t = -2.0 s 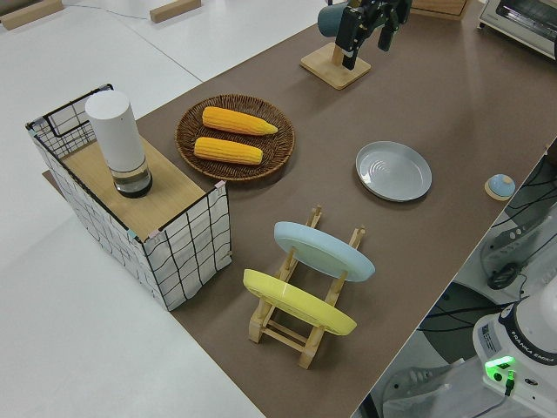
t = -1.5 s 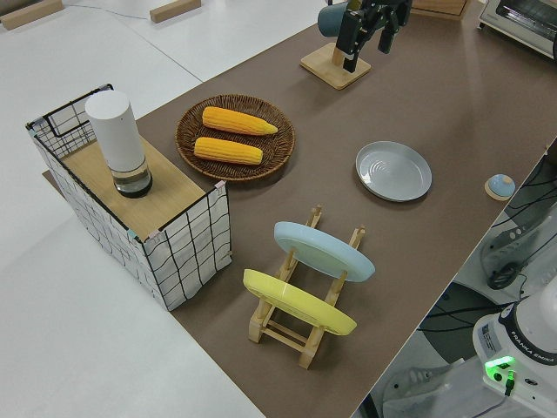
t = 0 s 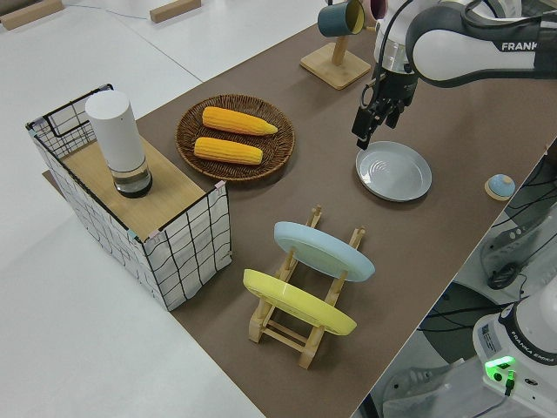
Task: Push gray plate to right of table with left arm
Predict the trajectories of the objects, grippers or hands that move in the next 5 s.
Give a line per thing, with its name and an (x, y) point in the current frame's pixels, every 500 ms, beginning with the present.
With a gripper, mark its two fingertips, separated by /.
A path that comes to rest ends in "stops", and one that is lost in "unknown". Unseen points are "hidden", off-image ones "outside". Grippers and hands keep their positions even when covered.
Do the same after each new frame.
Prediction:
gray plate: (393, 171) (393, 171) (393, 171) (393, 171) (393, 171) (402, 159) (411, 148) (432, 126) (455, 102) (462, 89) (465, 84)
black robot gripper: (362, 147)/(391, 126) (364, 168)/(391, 147) (366, 189)/(391, 168) (368, 202)/(390, 184) (372, 198)/(385, 190) (383, 184)/(394, 178) (394, 170)/(403, 165) (419, 146)/(427, 141) (446, 121)/(454, 116) (455, 109)/(463, 103) (452, 103)/(462, 95)

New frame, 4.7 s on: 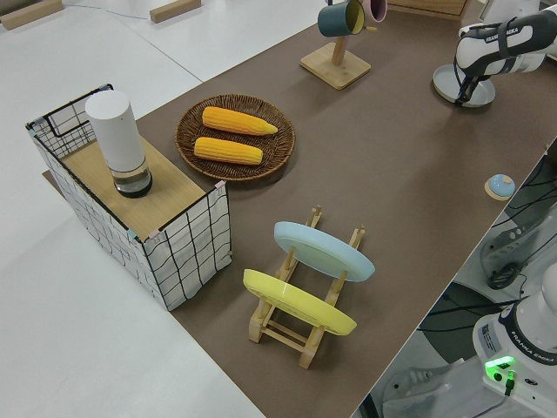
black robot gripper: (458, 104)/(466, 99) (450, 102)/(461, 92) (442, 100)/(456, 85) (431, 99)/(449, 79) (411, 99)/(430, 80) (394, 96)/(415, 76) (394, 74)/(417, 55) (394, 52)/(419, 34) (394, 39)/(421, 22) (394, 42)/(421, 25) (395, 45)/(422, 28)

